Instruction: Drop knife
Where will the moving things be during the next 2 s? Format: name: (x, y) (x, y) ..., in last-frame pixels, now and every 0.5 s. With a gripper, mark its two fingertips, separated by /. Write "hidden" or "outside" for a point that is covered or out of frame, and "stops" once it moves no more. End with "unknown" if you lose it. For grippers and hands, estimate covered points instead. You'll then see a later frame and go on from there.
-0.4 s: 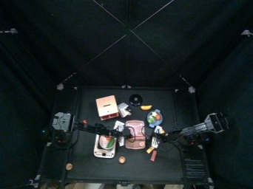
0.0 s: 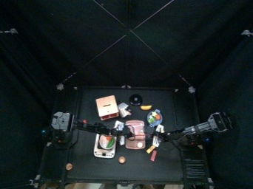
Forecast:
red toy knife: (141, 136) (144, 133) (150, 134) (154, 136) (155, 137)
left gripper: (135, 136)/(134, 131) (138, 135)/(137, 129) (135, 130)/(135, 127) (132, 127)/(132, 126) (130, 127)/(130, 126)
right gripper: (145, 137)/(145, 135) (148, 135)/(149, 133) (155, 137)/(156, 135) (159, 140)/(161, 138) (160, 141)/(161, 139)

